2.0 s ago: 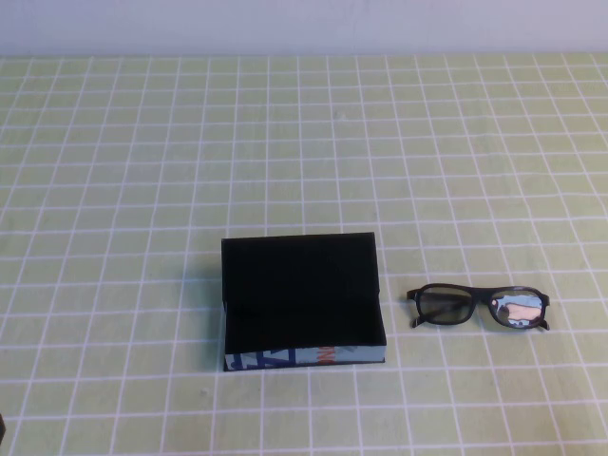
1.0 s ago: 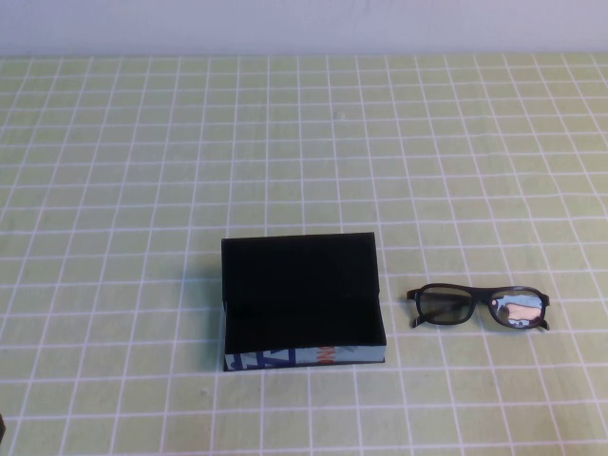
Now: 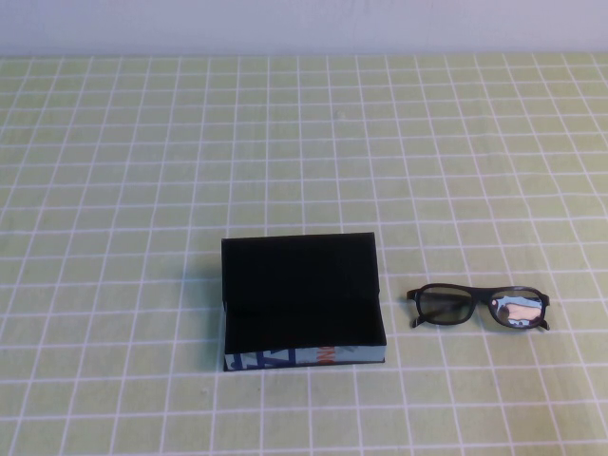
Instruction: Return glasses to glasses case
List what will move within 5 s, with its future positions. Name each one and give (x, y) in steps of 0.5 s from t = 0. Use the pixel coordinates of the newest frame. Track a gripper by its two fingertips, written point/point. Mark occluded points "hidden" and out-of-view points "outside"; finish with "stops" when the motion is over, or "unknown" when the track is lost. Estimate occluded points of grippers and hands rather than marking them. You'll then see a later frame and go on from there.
black-framed glasses: (479, 306) (479, 306) (479, 306) (479, 306) (479, 306) (479, 306) (480, 308) (468, 316) (396, 306) (324, 295) (300, 305)
robot's right gripper: outside outside outside outside (588, 279)/(588, 279) (497, 305)/(513, 270) (473, 326)/(491, 282) (481, 315)/(482, 311) (451, 244)/(451, 242) (313, 257)/(313, 255) (299, 316)/(299, 314)

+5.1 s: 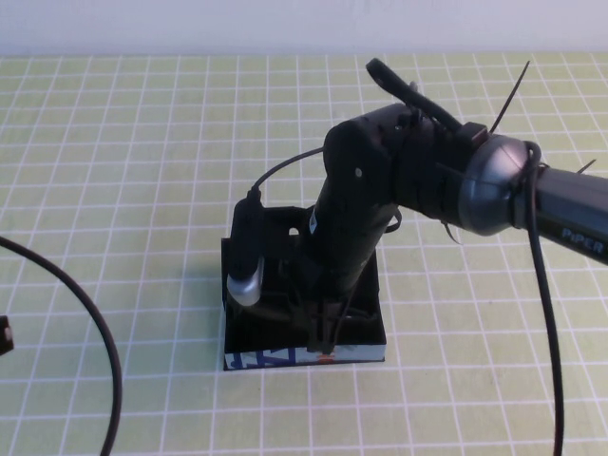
black-framed glasses: (301, 310) (305, 323) (305, 323) (305, 323) (305, 323) (305, 323) (305, 323) (303, 331) (295, 333) stops
black glasses case: (303, 301) (303, 301) (303, 301) (303, 301) (303, 303) (304, 305) (304, 302) (303, 311) (295, 317) (293, 328) (291, 337)
robot's left gripper: outside outside (72, 329)/(72, 329) (235, 381)/(235, 381) (278, 389)/(278, 389) (276, 385)/(276, 385) (275, 382)/(275, 382) (275, 380)/(275, 380) (274, 378)/(274, 378) (276, 387)/(276, 387) (219, 388)/(219, 388)
robot's right gripper: (300, 321)/(300, 319) (307, 327)/(308, 314) (286, 232)/(287, 229) (312, 202)/(312, 202) (315, 205)/(315, 205) (313, 243)/(313, 243) (307, 213)/(307, 213) (308, 241)/(308, 241) (283, 261)/(283, 261) (268, 271)/(268, 271) (266, 295)/(266, 295)

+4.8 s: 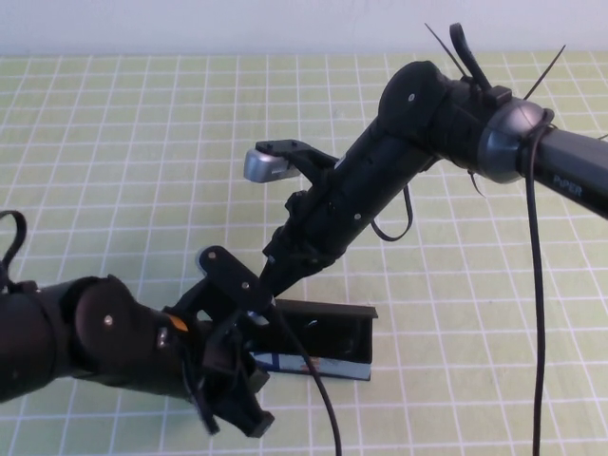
robot's left gripper: (261, 382)/(261, 382) (128, 392)/(128, 392) (41, 415)/(41, 415) outside outside outside outside outside outside outside outside
robot's right gripper: (264, 292)/(264, 292) (271, 297)/(271, 297) (256, 335)/(256, 335) (267, 330)/(267, 330) (356, 164)/(356, 164) outside outside outside outside stops

